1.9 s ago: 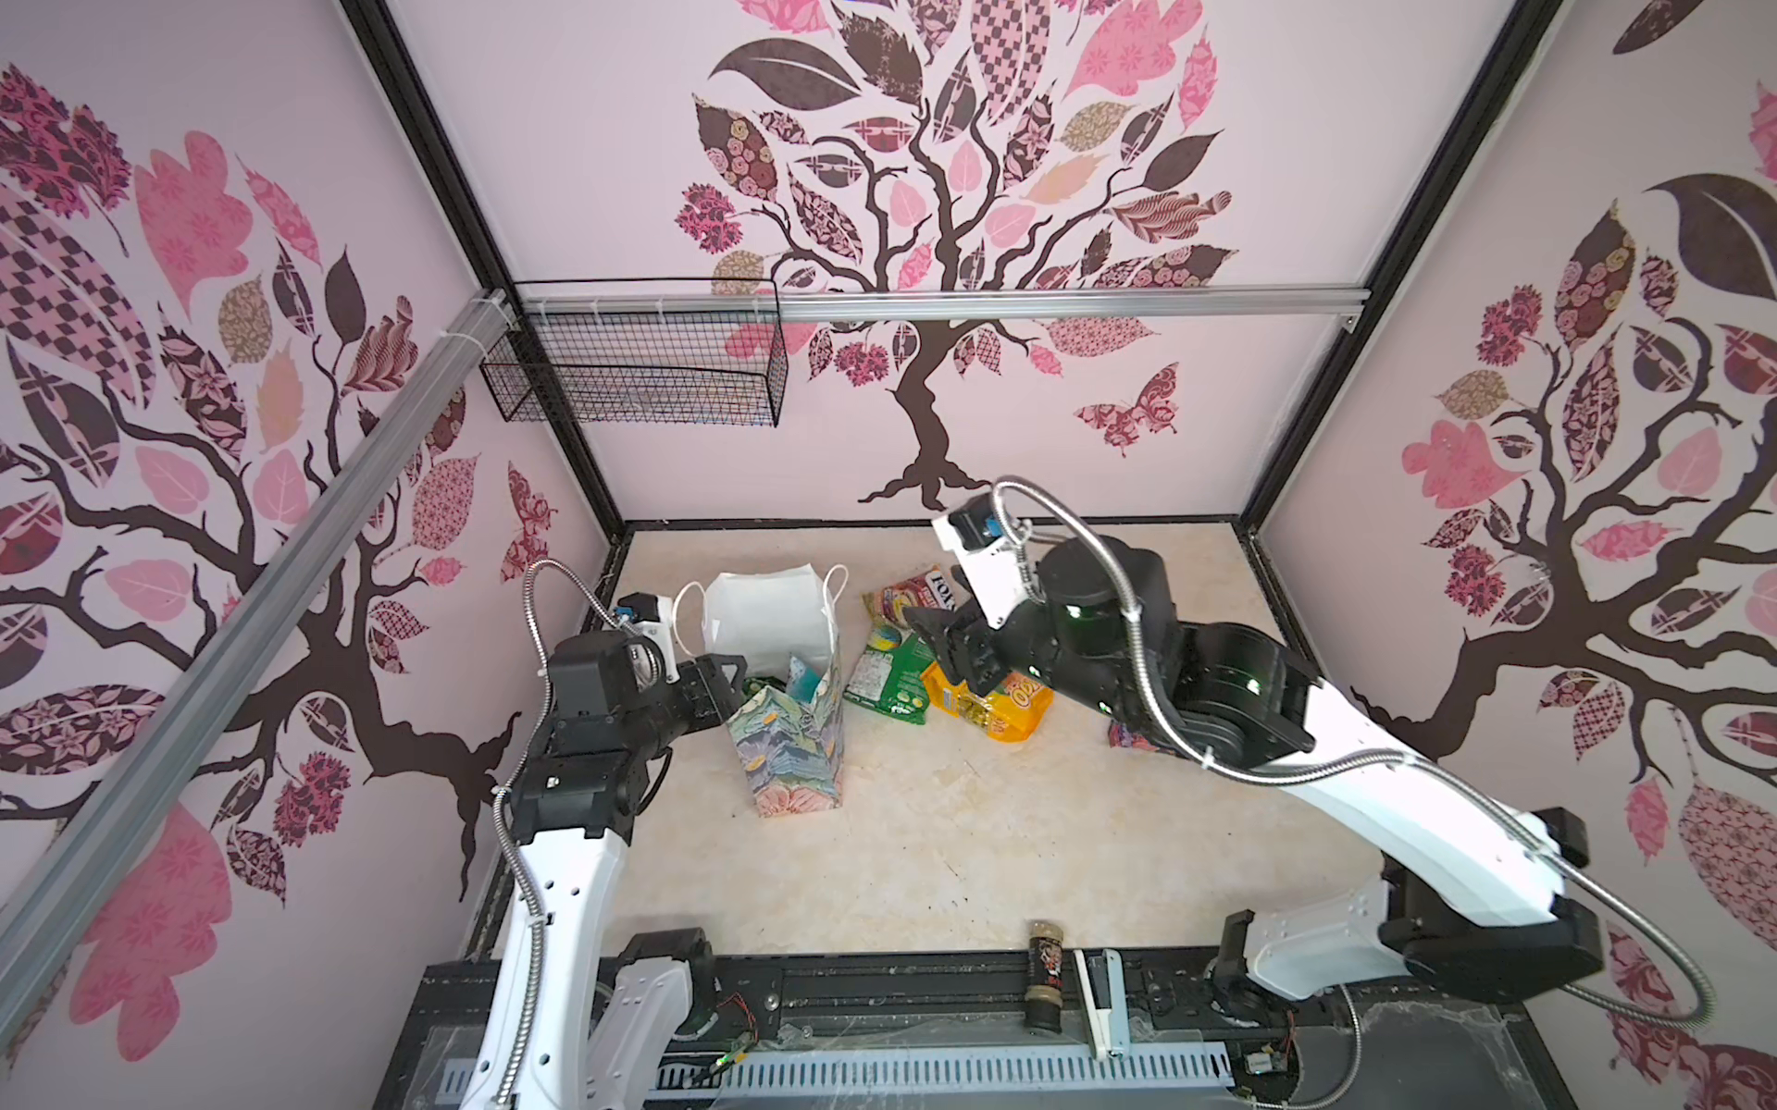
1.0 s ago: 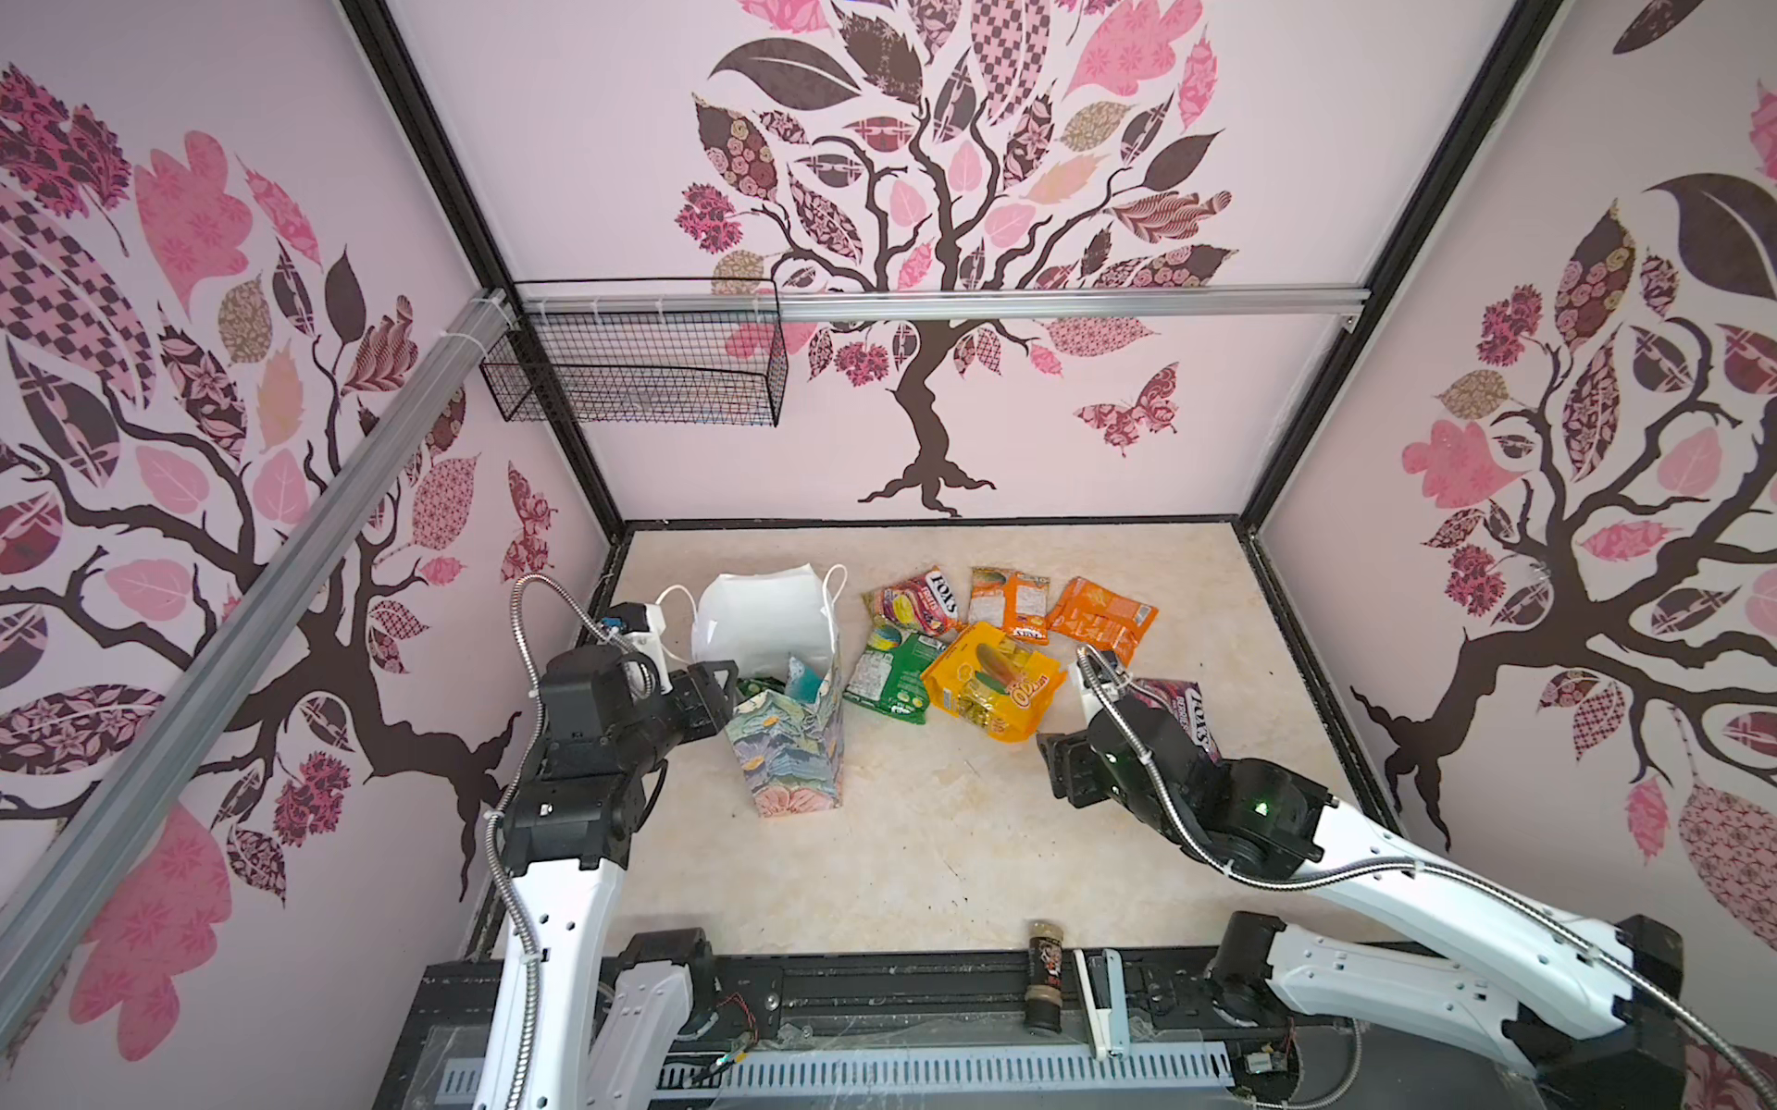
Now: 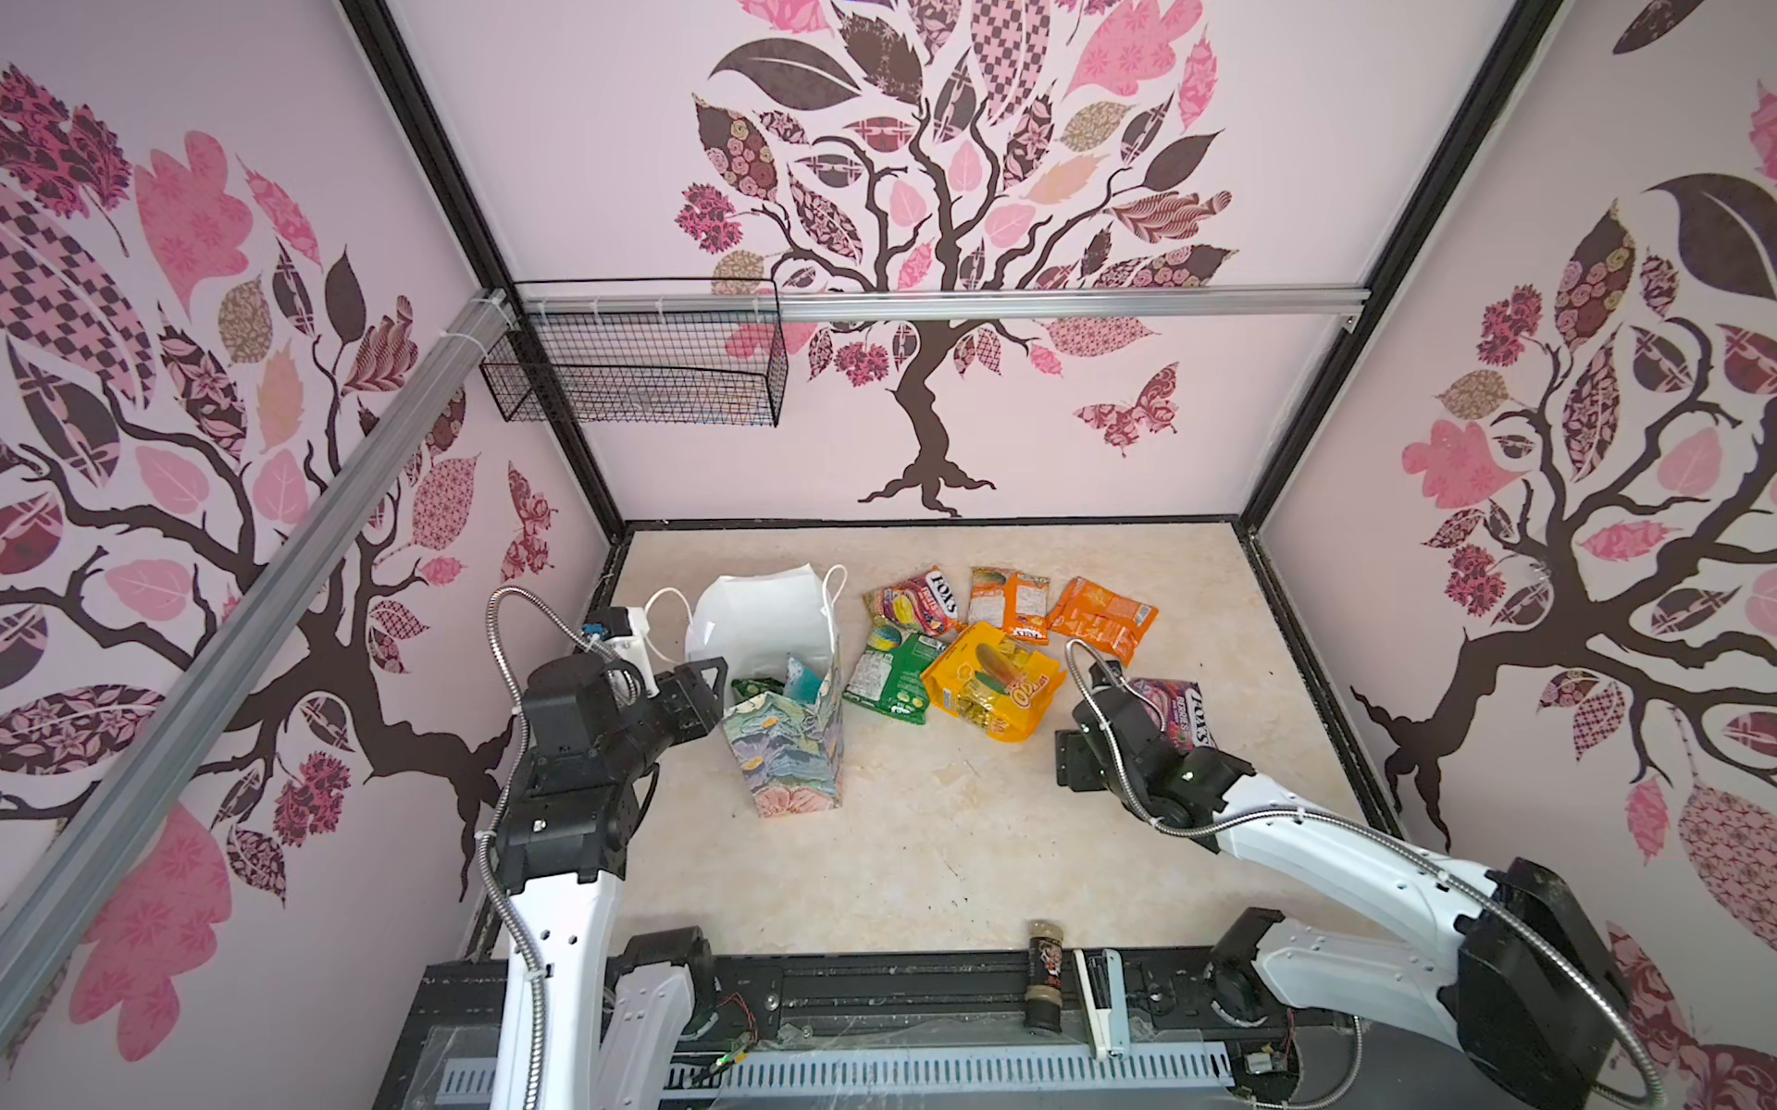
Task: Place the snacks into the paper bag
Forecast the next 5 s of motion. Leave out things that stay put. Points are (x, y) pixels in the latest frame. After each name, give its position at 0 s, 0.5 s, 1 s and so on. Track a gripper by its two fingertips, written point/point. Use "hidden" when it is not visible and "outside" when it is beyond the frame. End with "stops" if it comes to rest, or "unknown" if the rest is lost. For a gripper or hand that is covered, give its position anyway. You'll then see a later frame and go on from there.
purple Fox's candy packet: (1166, 721) hidden (1161, 721) (1142, 725) (1118, 756) (1114, 767) (1116, 764) (1115, 761) (1113, 758) (1108, 760) (1102, 738)
right gripper: (1058, 741)/(1086, 733) (1107, 701)/(1135, 692) (1102, 692)/(1129, 686) (1088, 706)/(1116, 697) (1075, 765)/(1098, 742) (1108, 778)/(1127, 748) (1127, 784)/(1146, 753) (1128, 782)/(1146, 755) (1130, 777)/(1144, 755) (1130, 771)/(1138, 760) (1124, 749)/(1130, 741)

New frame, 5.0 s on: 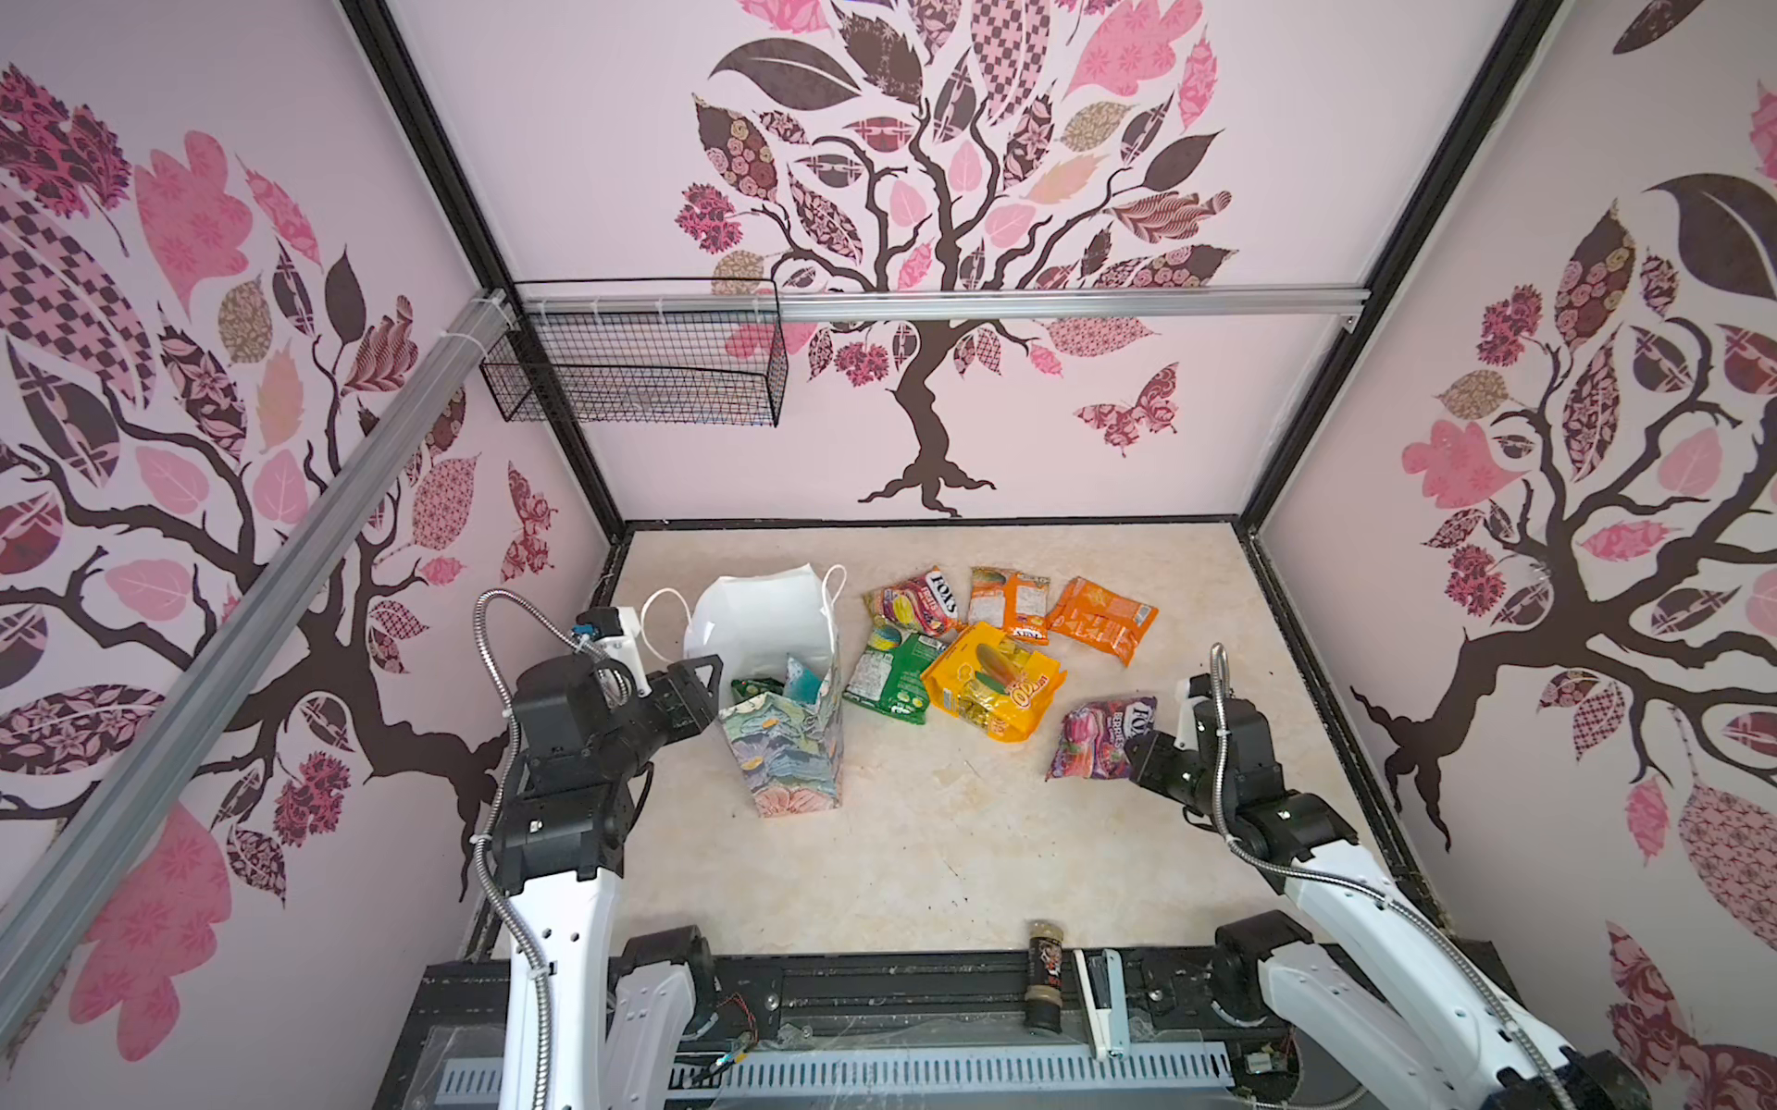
purple Fox's candy packet: (1102, 738) (1091, 708) (1065, 678) (1057, 653) (1016, 625) (956, 603) (888, 589) (796, 605) (776, 600) (765, 607) (759, 619)
right gripper: (1124, 749)/(1130, 741) (1116, 719)/(1122, 710) (1090, 689)/(1096, 681) (1087, 664)/(1092, 656) (1051, 636)/(1056, 628) (998, 610)/(1001, 601) (935, 592)/(937, 583) (836, 608)/(839, 600) (801, 615)/(806, 606) (778, 624)/(785, 616) (761, 633)/(770, 624)

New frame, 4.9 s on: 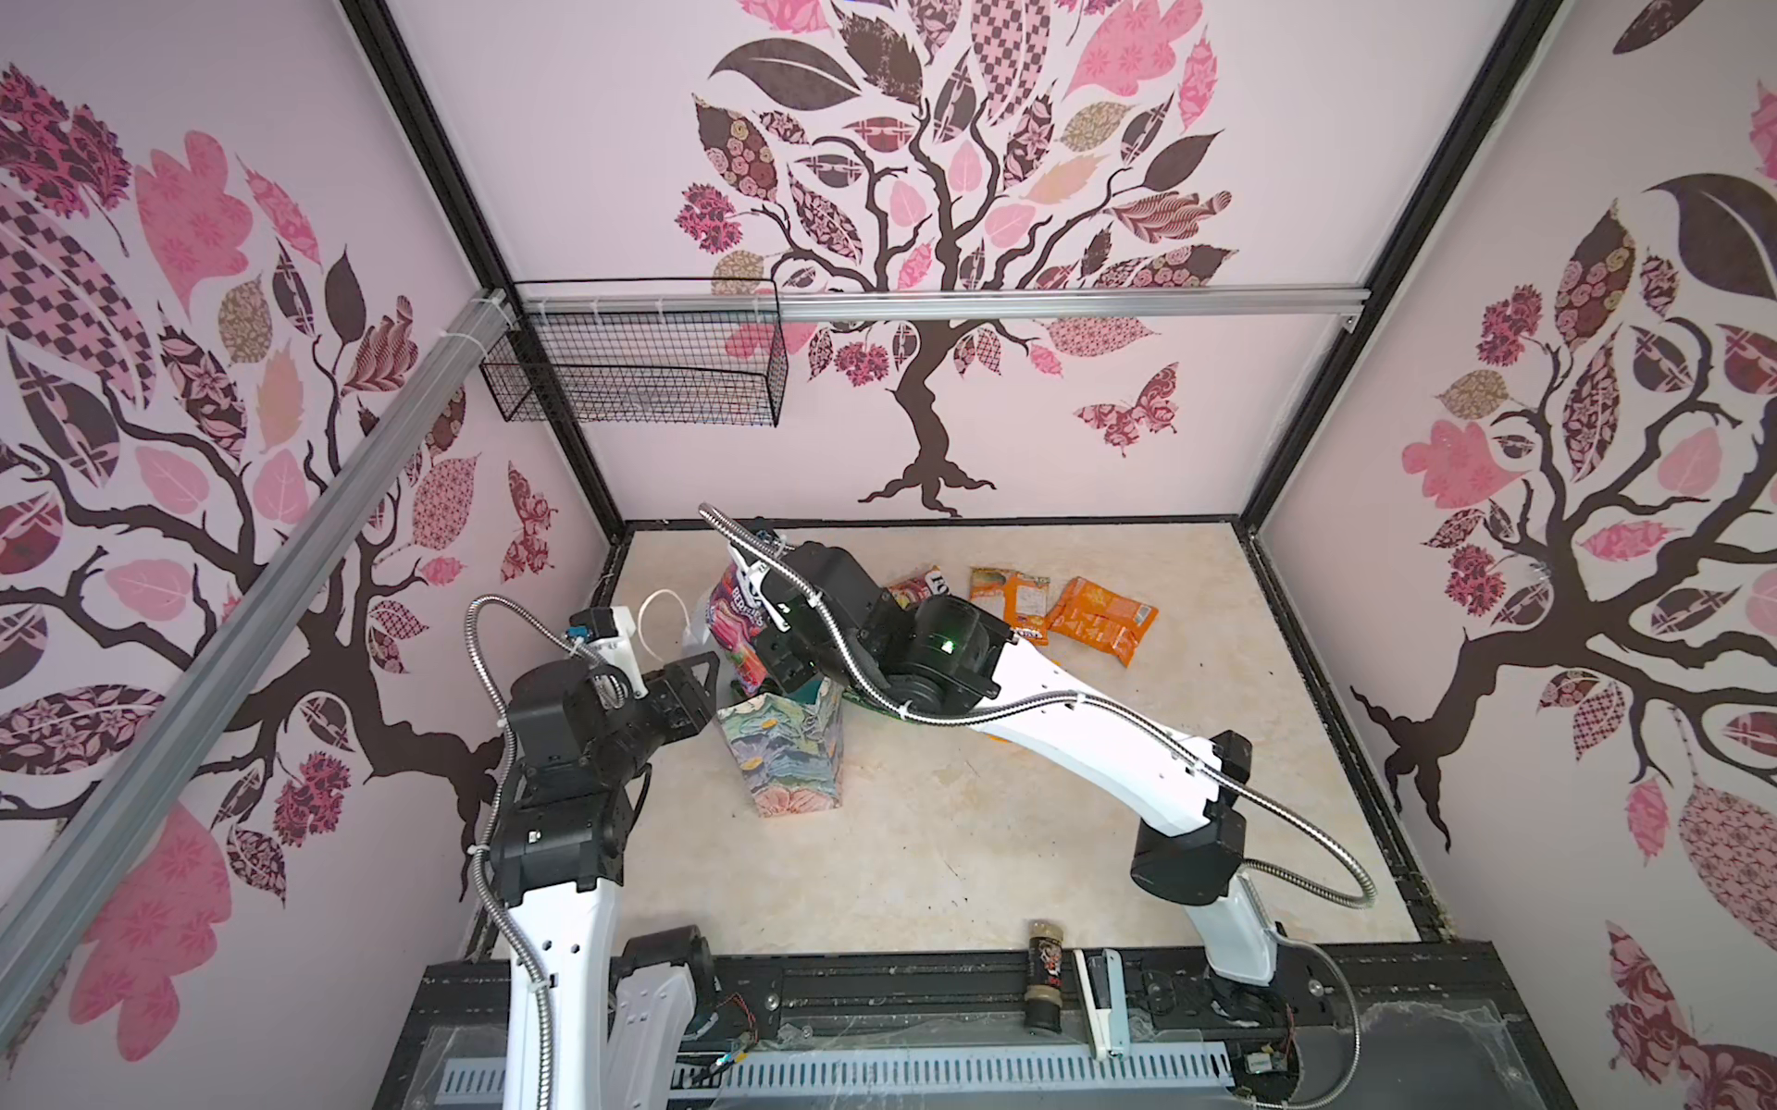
purple Fox's candy packet: (758, 616) (760, 636) (759, 648) (764, 660) hidden (775, 691) stops
right gripper: (761, 633)/(769, 624) (761, 634)/(770, 626) (756, 639)/(769, 630) (758, 644)/(778, 630) (757, 653)/(788, 636) (784, 709)/(824, 676) (886, 722)/(927, 697) (966, 724)/(997, 707) (966, 714)/(997, 697) (966, 708)/(997, 691) (961, 700)/(990, 684)

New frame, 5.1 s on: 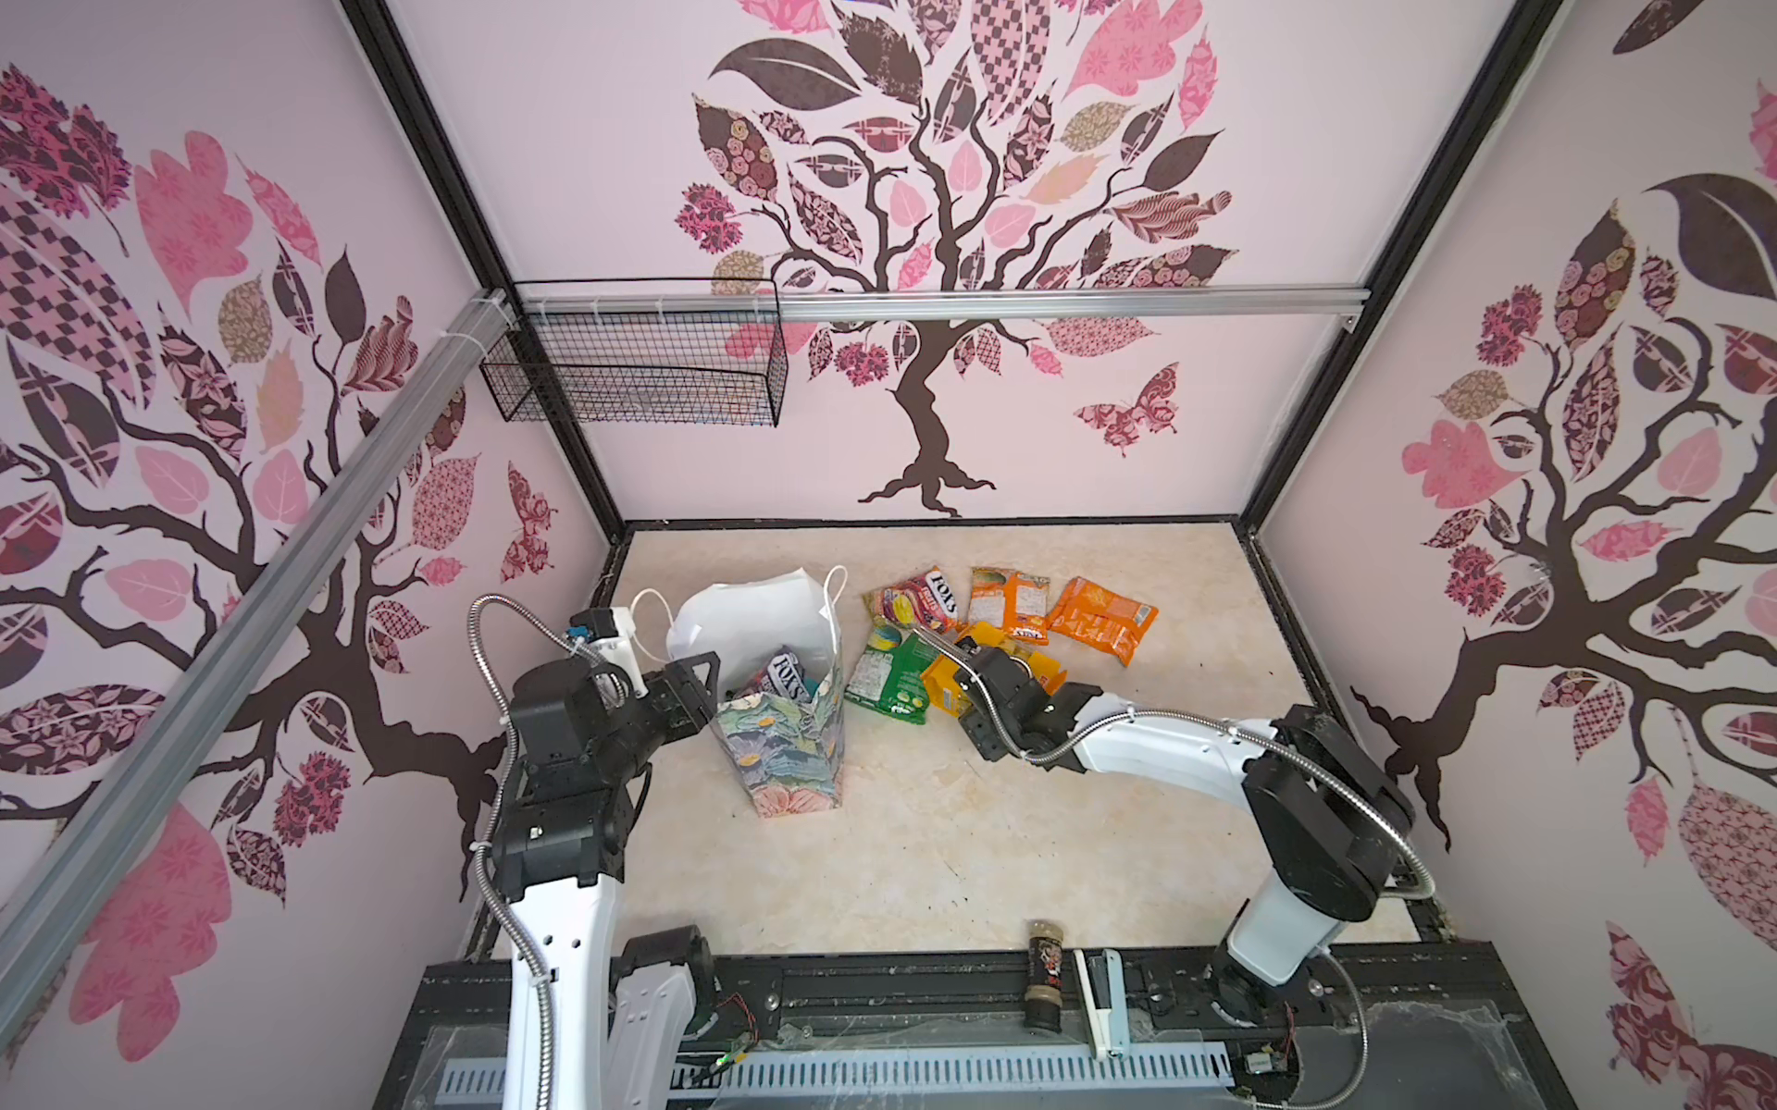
right gripper: (961, 699)/(989, 683) (963, 697)/(986, 683) (969, 694)/(983, 685) (998, 715)/(1016, 704) (1004, 723)/(1029, 710) (997, 713)/(1021, 702) (999, 711)/(1017, 702) (1006, 710)/(1014, 702) (1021, 708)/(1030, 700) (1031, 680)/(1037, 672) (1033, 649)/(1038, 641)

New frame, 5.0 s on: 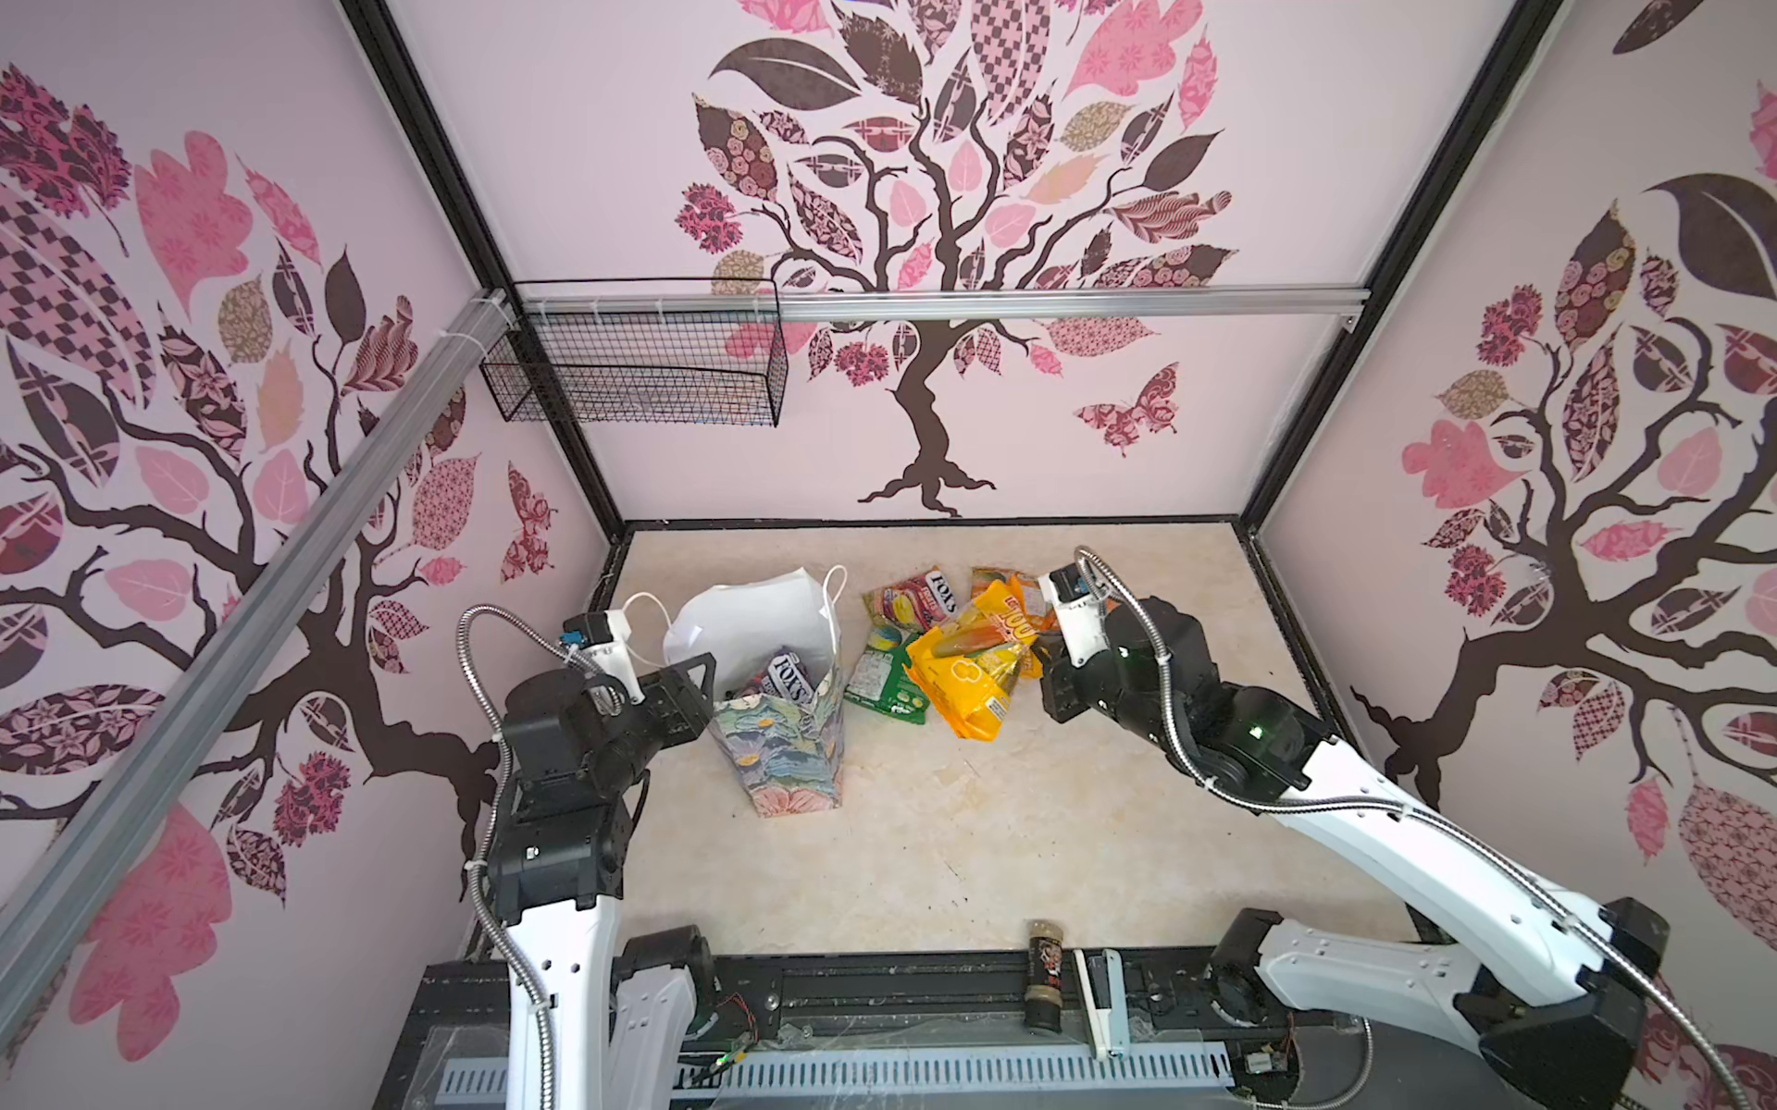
yellow snack packet: (975, 660) (941, 627) (908, 594) (859, 571) (788, 569) (758, 562) (760, 582) (758, 607) (750, 627) (741, 627) (744, 674)
right gripper: (1033, 649)/(1038, 641) (1001, 607)/(1005, 597) (969, 564)/(972, 554) (913, 531)/(915, 520) (830, 525)/(832, 514) (792, 517)/(797, 506) (775, 543)/(781, 532) (765, 566)/(770, 555) (747, 588)/(752, 577) (736, 586)/(741, 574) (747, 649)/(755, 638)

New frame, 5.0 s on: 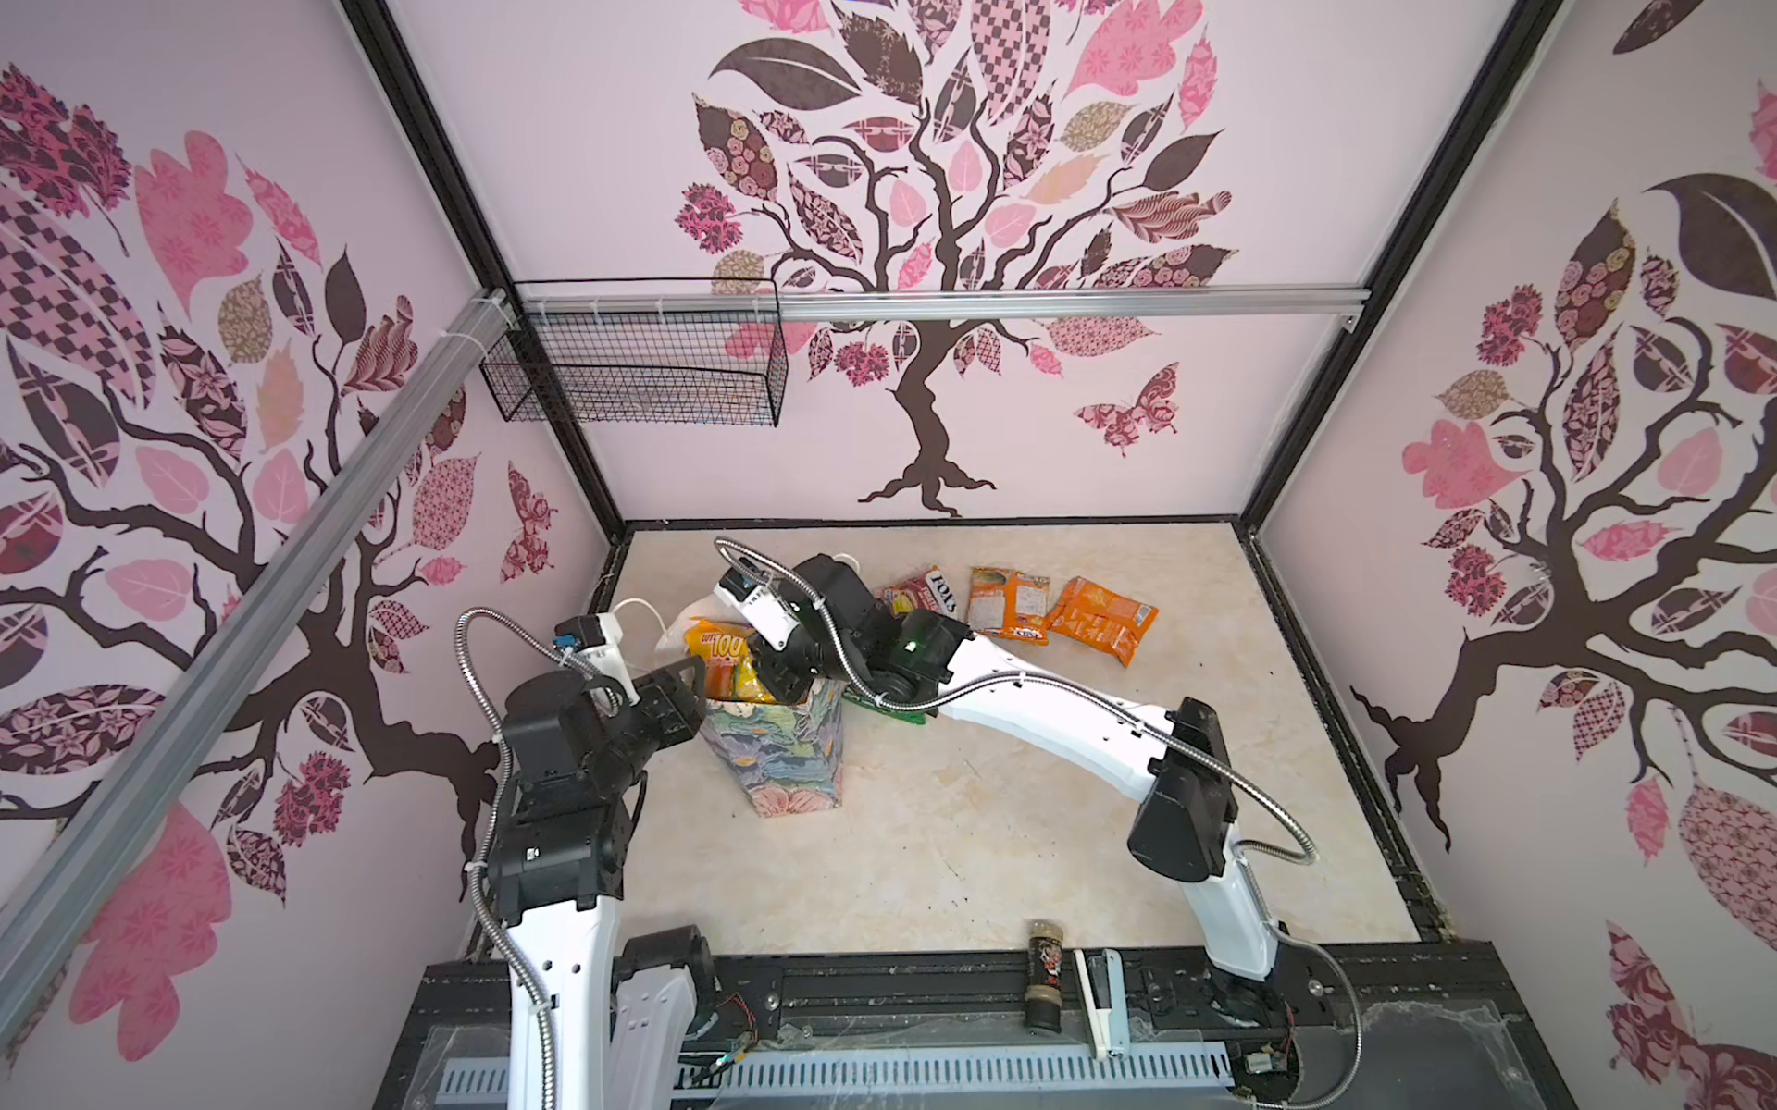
left gripper: (702, 663)/(702, 674) (702, 663)/(702, 674) (714, 651)/(715, 670) (739, 622)/(737, 655) (750, 624)/(744, 655) (775, 630)/(769, 660) (772, 624)/(758, 649) (786, 633)/(764, 655) (804, 655)/(779, 669) (742, 633)/(729, 653) (680, 642)/(678, 667)
right gripper: (747, 649)/(755, 638) (756, 652)/(771, 638) (754, 636)/(792, 617) (818, 645)/(854, 618) (808, 652)/(839, 630) (819, 635)/(836, 624) (833, 641)/(841, 633) (844, 647)/(850, 638) (844, 649)/(850, 640) (841, 656)/(855, 644) (900, 670)/(933, 645)

